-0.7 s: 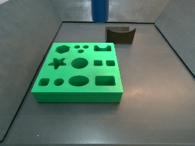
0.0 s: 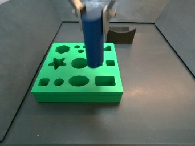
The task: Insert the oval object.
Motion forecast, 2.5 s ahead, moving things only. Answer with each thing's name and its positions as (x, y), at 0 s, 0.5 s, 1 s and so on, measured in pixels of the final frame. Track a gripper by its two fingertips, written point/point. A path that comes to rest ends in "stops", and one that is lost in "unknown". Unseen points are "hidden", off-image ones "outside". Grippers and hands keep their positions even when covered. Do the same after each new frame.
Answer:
blue oval peg: (93, 40) (87, 56) (80, 61) (77, 63) (75, 67) (80, 71)
robot gripper: (83, 30)/(105, 38) (78, 45)/(96, 55) (74, 48)/(87, 61) (75, 49)/(80, 64) (76, 54)/(74, 69) (80, 58)/(80, 73)

